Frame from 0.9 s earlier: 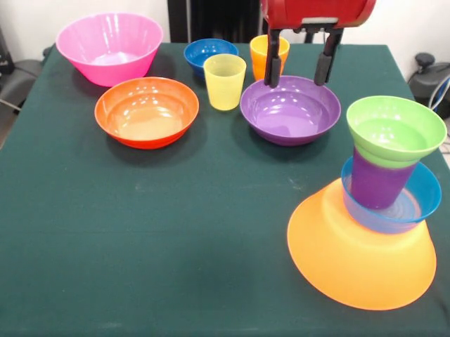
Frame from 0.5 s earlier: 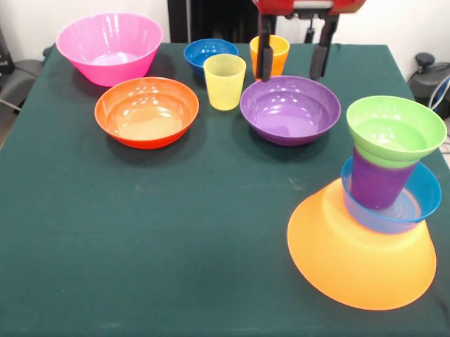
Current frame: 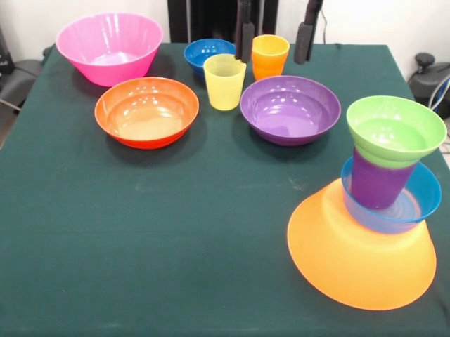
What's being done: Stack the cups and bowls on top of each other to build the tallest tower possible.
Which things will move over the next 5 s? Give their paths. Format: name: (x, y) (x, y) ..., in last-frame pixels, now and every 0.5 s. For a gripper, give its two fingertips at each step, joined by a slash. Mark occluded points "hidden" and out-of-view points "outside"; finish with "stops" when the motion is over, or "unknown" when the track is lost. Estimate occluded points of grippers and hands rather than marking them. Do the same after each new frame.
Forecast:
red gripper with black fingers: (244, 62)/(299, 63) (214, 95)/(267, 97) (178, 128)/(224, 135) (153, 129)/(196, 138) (135, 122)/(173, 134) (138, 116)/(174, 129) (147, 115)/(182, 127) (151, 111)/(182, 123) (148, 116)/(179, 128) (153, 120)/(182, 130) (156, 118)/(187, 129)

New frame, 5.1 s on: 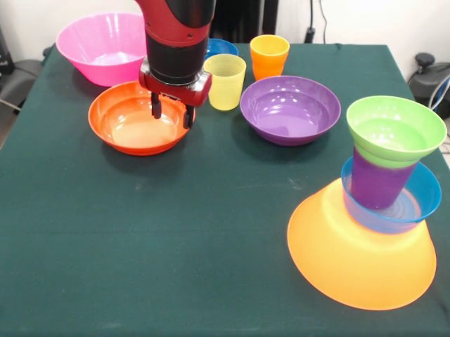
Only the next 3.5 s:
shallow red-orange bowl: (141, 117) (143, 118) (151, 118) (162, 128) stops
red gripper with black fingers: (157, 118)/(187, 128) (158, 119)/(188, 129) (165, 124)/(195, 134) (181, 126)/(211, 135) (191, 126)/(224, 134) (189, 126)/(223, 135) (189, 132)/(223, 141) (190, 139)/(224, 148)

